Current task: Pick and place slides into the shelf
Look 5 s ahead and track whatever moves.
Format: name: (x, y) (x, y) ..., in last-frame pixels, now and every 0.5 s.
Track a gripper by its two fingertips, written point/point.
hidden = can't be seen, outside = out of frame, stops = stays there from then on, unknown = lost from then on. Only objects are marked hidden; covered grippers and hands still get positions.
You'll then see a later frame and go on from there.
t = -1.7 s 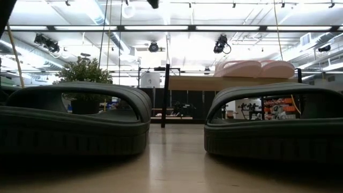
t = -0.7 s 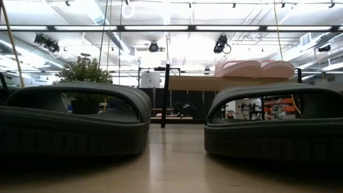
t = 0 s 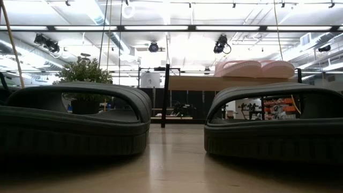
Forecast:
robot's right gripper: outside outside (328, 27)/(312, 37) (340, 22)/(322, 34) (314, 31)/(301, 41) (283, 46)/(276, 52) (283, 46)/(276, 52) (299, 39)/(289, 47) (339, 9)/(319, 22) (340, 19)/(322, 30) (292, 106)/(291, 108)

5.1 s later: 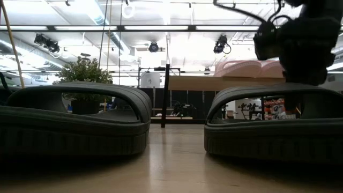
dark green slide sandal: (278, 128) (278, 128) (278, 128) (278, 128) (278, 128) (278, 128) (278, 128) (276, 127) (275, 127) (264, 127) (252, 84)
robot's right gripper: (289, 107)/(290, 110) (266, 94)/(278, 106) (253, 88)/(265, 103) (247, 62)/(239, 75) (249, 100)/(234, 106) (236, 100)/(217, 104) (229, 109)/(209, 114) (240, 119)/(218, 127) (263, 123)/(241, 134) (252, 133)/(247, 135) (263, 93)/(260, 94)

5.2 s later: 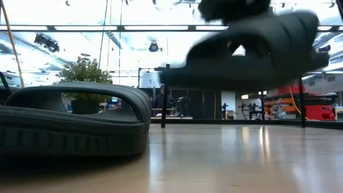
dark green slide sandal: (249, 56) (229, 49) (210, 43) (190, 36) (192, 62) (194, 65) (196, 68) (197, 69) (199, 71) stops
robot's right gripper: (267, 59)/(264, 61) (220, 1)/(221, 3) (210, 17)/(211, 18) (204, 37)/(205, 38) (206, 59)/(207, 59) (209, 67)/(210, 67) (211, 68)/(212, 68) (212, 68)/(215, 68) (210, 67)/(216, 68) (208, 65)/(216, 66) (192, 46)/(198, 49)

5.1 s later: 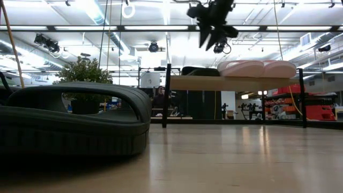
robot's left gripper: outside outside outside outside (112, 10)/(117, 3) (127, 24)/(134, 20) (136, 35)/(143, 31) (150, 50)/(154, 50) (158, 60)/(160, 61) (165, 61)/(167, 60) (165, 60)/(167, 60)
robot's right gripper: (200, 48)/(206, 51) (228, 56)/(233, 57) (220, 54)/(224, 56) (202, 43)/(205, 48) (186, 36)/(188, 40) (183, 35)/(185, 39) (190, 53)/(192, 56) (224, 67)/(226, 68) (244, 55)/(247, 57) (246, 53)/(250, 55) (262, 63)/(265, 63)

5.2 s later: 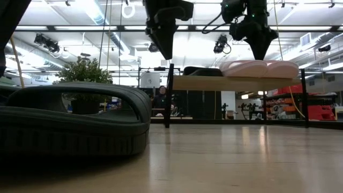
robot's left gripper: (167, 60)/(170, 60) (168, 60)/(170, 60) (165, 62)/(168, 61) (107, 93)/(107, 92) (89, 87)/(90, 84) (71, 97)/(72, 94) (48, 95)/(49, 91) (52, 94)/(53, 89) (54, 93)/(54, 89) (26, 94)/(25, 90) outside
robot's right gripper: (260, 61)/(263, 61) (261, 58)/(263, 59) (261, 44)/(263, 46) (256, 22)/(256, 27) (242, 27)/(241, 33) (214, 38)/(213, 46) (210, 64)/(209, 71) (202, 73)/(202, 79) (176, 54)/(173, 64) (149, 44)/(144, 61) (114, 78)/(113, 97)

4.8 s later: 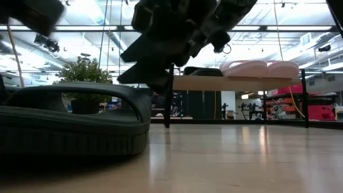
dark green slide sandal: (73, 122) (72, 127) (143, 69) (201, 25) (209, 38) (209, 48) (197, 54) (188, 57) (191, 55) (193, 54) (196, 54)
robot's right gripper: (128, 56)/(123, 77) (117, 95)/(117, 101) (145, 36)/(145, 37) outside (213, 9)/(213, 9) (207, 35)/(207, 35) (199, 39)/(199, 39) (194, 47)/(194, 48) (190, 41)/(190, 41) (198, 46)/(198, 46) (199, 46)/(199, 46)

